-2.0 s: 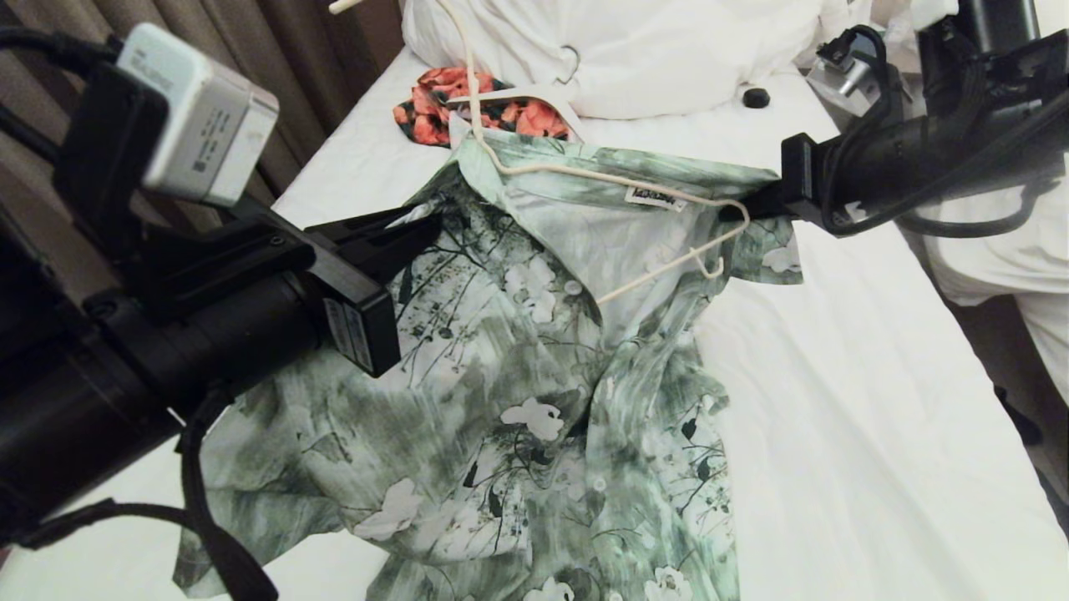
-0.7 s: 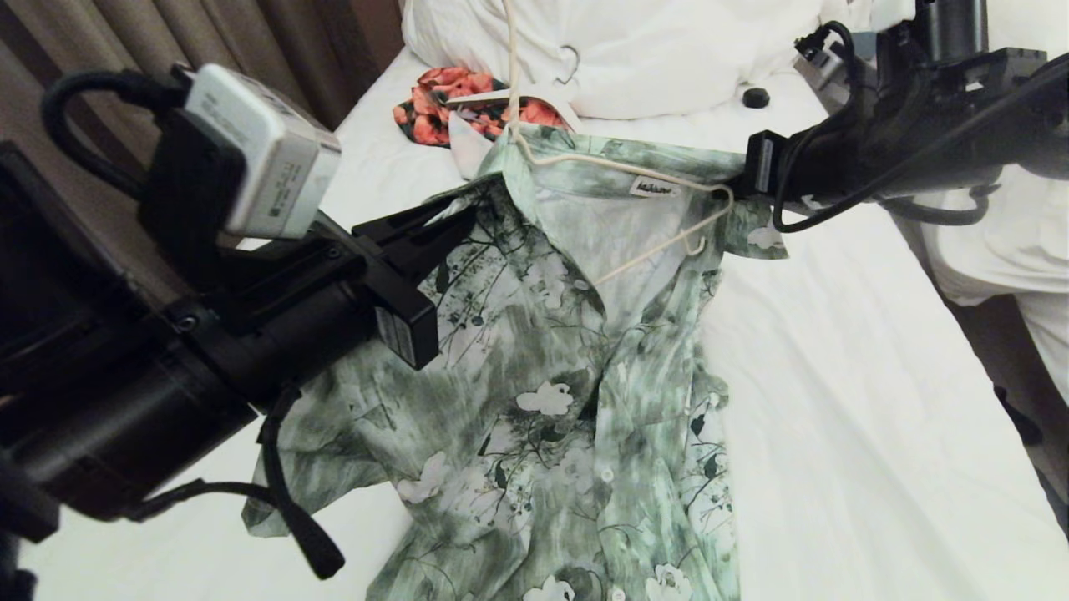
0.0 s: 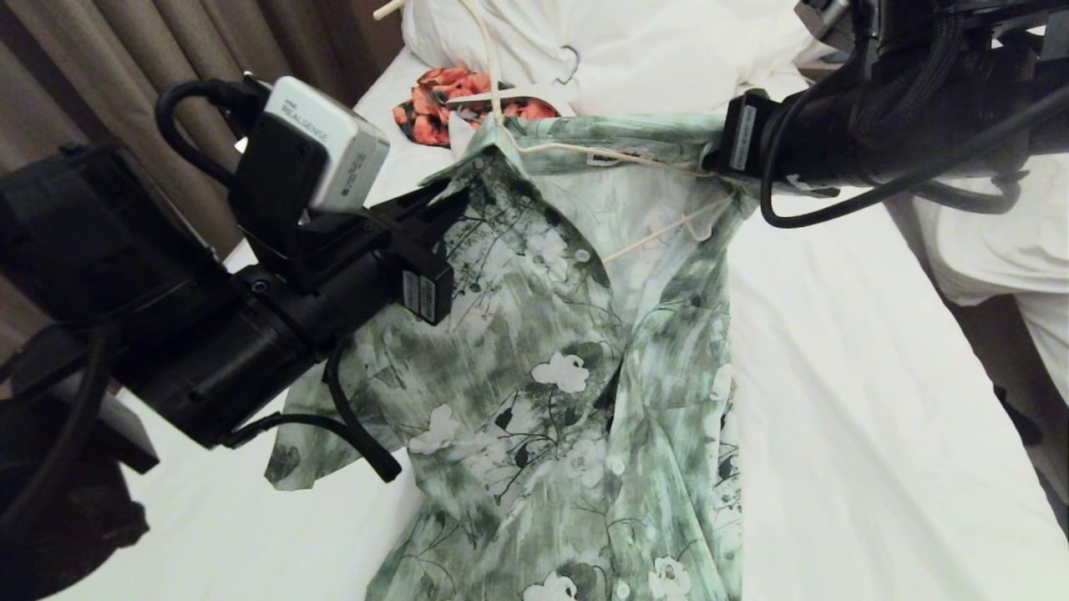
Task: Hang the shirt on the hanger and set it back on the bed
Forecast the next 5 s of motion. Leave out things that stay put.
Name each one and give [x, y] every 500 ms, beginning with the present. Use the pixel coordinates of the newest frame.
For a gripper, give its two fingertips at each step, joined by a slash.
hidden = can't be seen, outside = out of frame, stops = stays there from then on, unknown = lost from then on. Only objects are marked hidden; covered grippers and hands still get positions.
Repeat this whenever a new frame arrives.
green floral shirt: [531, 367] [519, 352] [515, 344] [516, 345] [519, 345] [528, 349] [521, 344] [515, 338] [515, 334] [520, 330] [548, 327]
thin cream plastic hanger: [523, 192] [493, 173] [493, 169] [493, 169] [494, 168] [509, 178] [500, 169] [487, 159] [481, 154] [484, 151] [522, 157]
robot's left gripper: [459, 195]/[463, 198] [416, 172]/[421, 175] [415, 168]/[420, 170] [419, 172]/[424, 175] [423, 174]/[427, 177] [450, 186]/[454, 188] [430, 174]/[435, 176] [421, 168]/[426, 170] [420, 166]/[425, 169] [405, 156]/[409, 158] [453, 164]/[457, 167]
robot's right gripper: [711, 165]/[713, 166] [711, 168]/[714, 168] [737, 144]/[740, 145] [724, 160]/[726, 161] [706, 137]/[709, 138] [699, 119]/[702, 119] [677, 141]/[679, 141] [718, 120]/[721, 120] [720, 120]/[723, 120] [667, 157]/[670, 157] [621, 125]/[624, 125]

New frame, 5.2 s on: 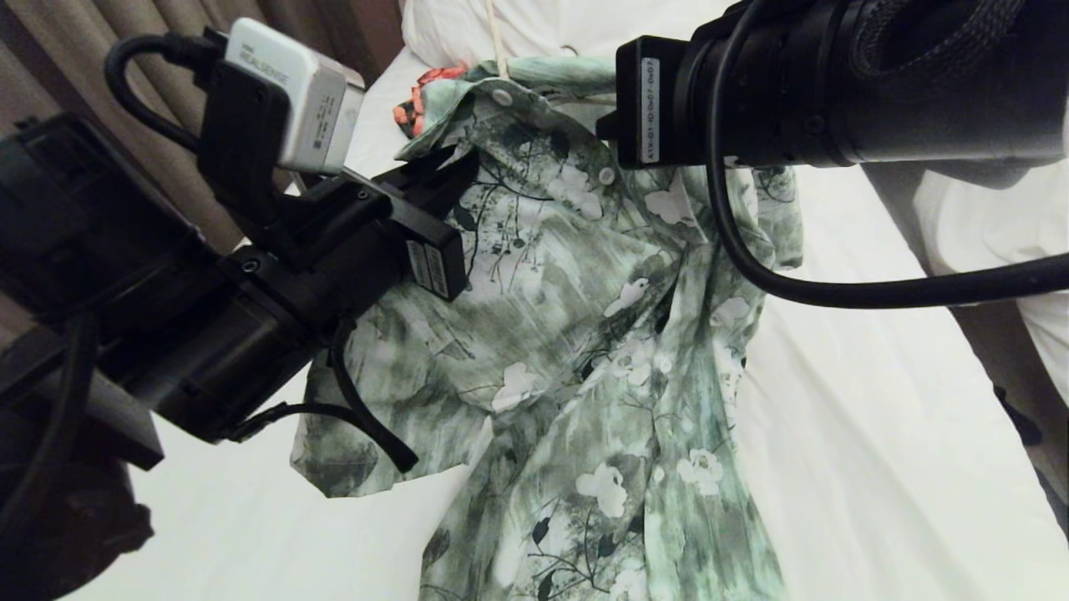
green floral shirt: [560, 326] [565, 322] [564, 276] [560, 259] [551, 292] [543, 328] [548, 334] [575, 382] [599, 421] [611, 428] [623, 436]
thin cream plastic hanger: [538, 159] [553, 147] [530, 98] [504, 71] [427, 167] [367, 270] [380, 278] [442, 369] [517, 457] [573, 495] [628, 533]
robot's left gripper: [473, 163]/[477, 165] [498, 150]/[503, 153] [484, 101]/[489, 102] [468, 57]/[472, 58] [461, 36]/[465, 36] [466, 39]/[470, 39] [478, 50]/[481, 51] [543, 121]/[546, 122] [620, 283]/[623, 284] [736, 409]/[739, 411] [834, 561]/outside
robot's right gripper: [602, 130]/[606, 130] [571, 168]/[575, 167] [570, 163]/[574, 163] [559, 153]/[599, 151] [559, 137]/[658, 138] [582, 93]/[706, 107] [657, 89]/[659, 89] [649, 125]/[651, 126] [639, 162]/[641, 162] [630, 178]/[632, 178] [653, 179]/[655, 179]

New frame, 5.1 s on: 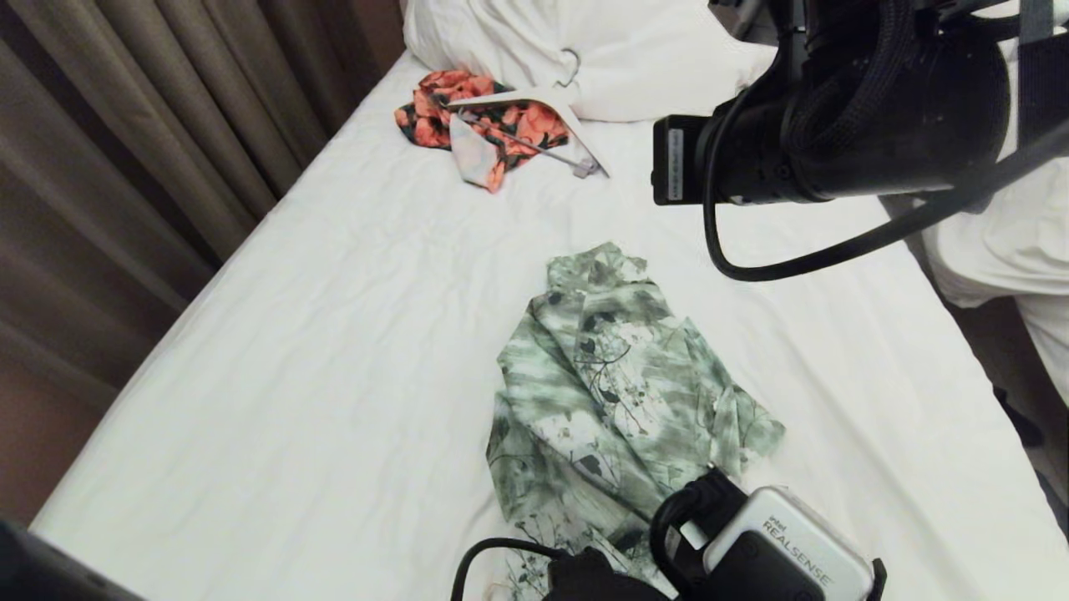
robot's left gripper: [818, 561]/outside [675, 441]/[762, 514] [546, 348]/[621, 389] [494, 373]/[495, 374] [451, 391]/[453, 391] [443, 282]/[445, 282] [437, 271]/[439, 272] [432, 269]/[434, 269] stops
robot's right gripper: [660, 178]/[662, 178] [674, 180]/[676, 180] [717, 206]/[718, 206] [804, 267]/[806, 267] [755, 302]/[757, 302] [742, 443]/[743, 442] [761, 510]/[768, 507] [727, 544]/[788, 517] [732, 543]/[814, 504] [735, 539]/[823, 495] [762, 523]/[853, 472]

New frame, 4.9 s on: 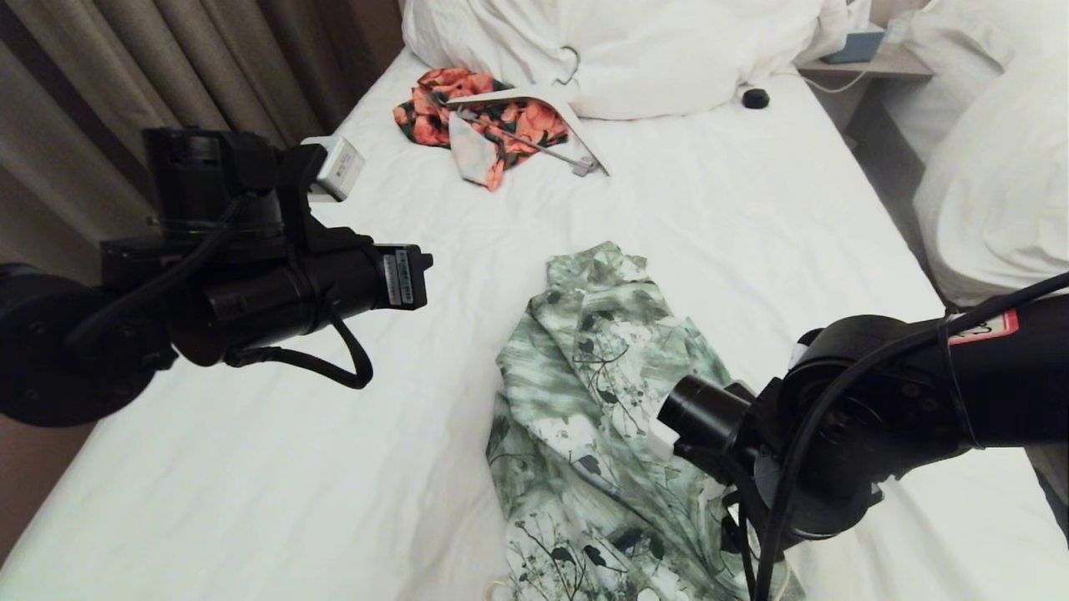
green floral shirt: [635, 442] [635, 442] [638, 445] [644, 418] [650, 386] [658, 376] [659, 370] [652, 361] [643, 353] [634, 345] [628, 316]
thin cream plastic hanger: [646, 563] [650, 564] [654, 569] [697, 474] [747, 363] [769, 318] [765, 293] [741, 266] [710, 240] [679, 213] [670, 168]
robot's left gripper: [428, 265]/[429, 265] [427, 264]/[429, 265] [427, 265]/[429, 265] [427, 264]/[428, 264] [428, 265]/[429, 265] [431, 268]/[432, 268] [437, 273]/[439, 273] [439, 275]/[440, 275] [440, 275]/[441, 275] [445, 278]/[446, 278] [460, 283]/[462, 283]
robot's right gripper: [750, 532]/[840, 484] [774, 508]/[862, 456] [781, 509]/[837, 475] [826, 454]/[829, 453] [863, 344]/[867, 342] [896, 307]/[899, 307] [873, 277]/[877, 277] [833, 272]/[836, 272] [789, 229]/[791, 230] [752, 143]/[753, 144] [767, 63]/[768, 65]

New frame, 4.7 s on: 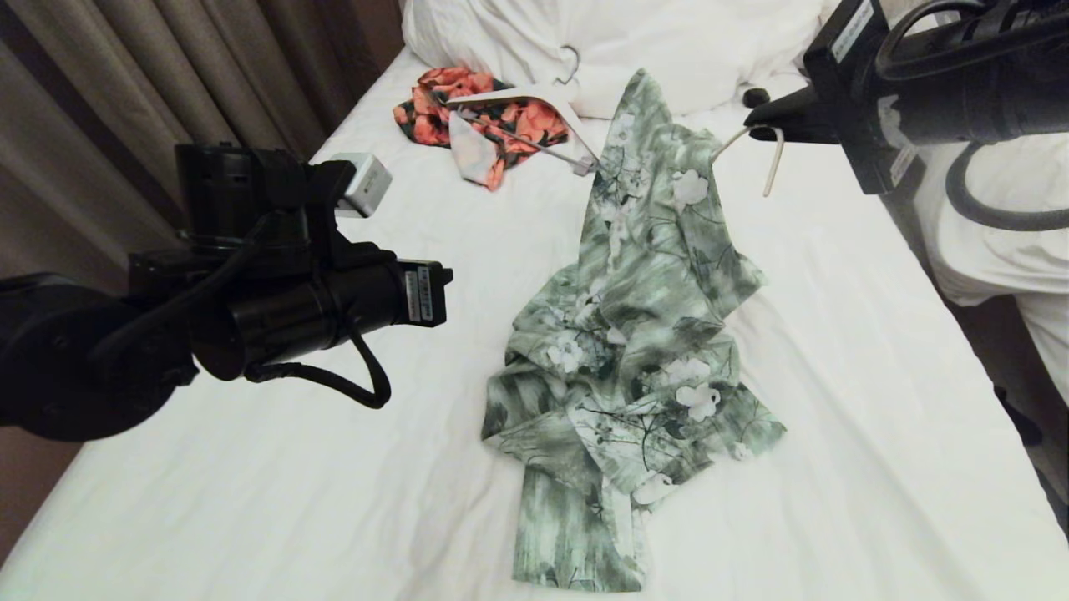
green floral shirt: [631, 342] [627, 303] [642, 242] [659, 179] [672, 143] [675, 178] [678, 161] [681, 140] [673, 106] [671, 81] [694, 78]
thin cream plastic hanger: [668, 204] [671, 150] [682, 98] [693, 46] [707, 23] [725, 77] [729, 48] [732, 17] hidden hidden hidden
robot's left gripper: [448, 280]/[449, 280] [469, 285]/[470, 286] [495, 296]/[496, 296] [496, 299]/[498, 299] [498, 300]/[499, 301] [502, 304]/[503, 304] [501, 303]/[503, 303] [503, 294]/[505, 294] [508, 300]/[509, 301] [510, 302]/[512, 302] [516, 311]/[518, 311]
robot's right gripper: [753, 125]/[754, 127] [771, 56]/[772, 59] outside outside outside outside [855, 10]/[855, 13] outside outside outside outside

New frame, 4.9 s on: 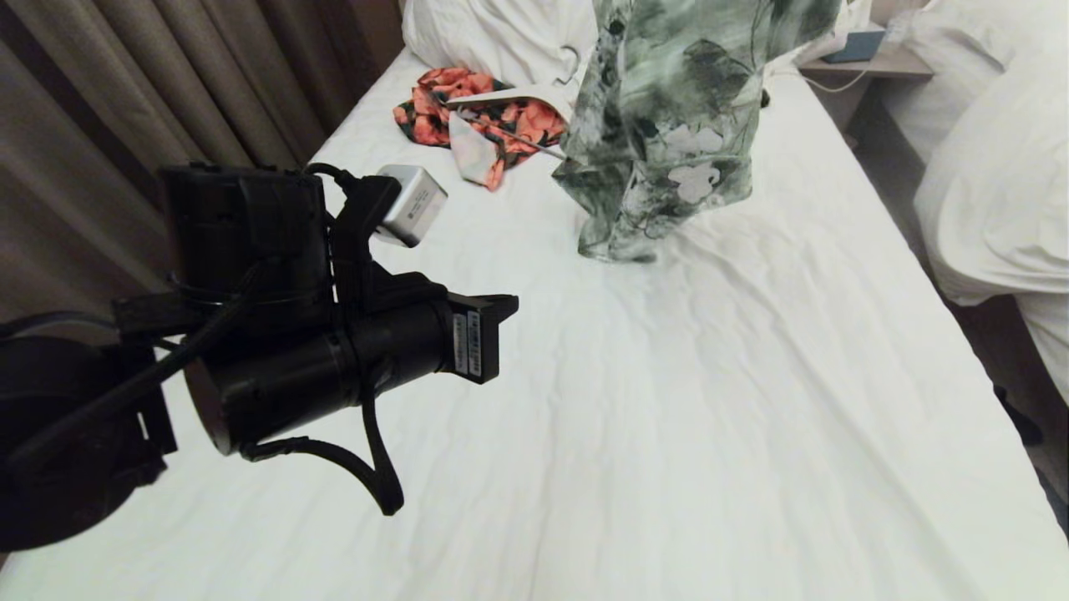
green floral shirt: [676, 75] [742, 86] [782, 103] [784, 132] [735, 192] [703, 237] [693, 262] [685, 273] [680, 270] [675, 257] [669, 250]
thin cream plastic hanger: hidden hidden hidden [835, 13] [785, 100] [722, 182] [674, 228] [644, 251] [636, 244] [637, 222] [633, 210]
robot's left gripper: [513, 308]/[515, 309] [525, 322]/[526, 322] [536, 321]/[537, 322] [511, 282]/[512, 282] [482, 253]/[484, 254] [481, 251]/[482, 252] [479, 247]/[481, 247] [468, 240]/[469, 240] [494, 244]/[496, 244] [536, 235]/[538, 235] [553, 237]/[555, 237]
robot's right gripper: outside outside outside outside [923, 0]/[923, 3] [818, 90]/[818, 92] [738, 184]/[739, 185] [671, 219]/[672, 220] [679, 195]/[680, 196] [698, 130]/[698, 131] [707, 111]/[708, 113]

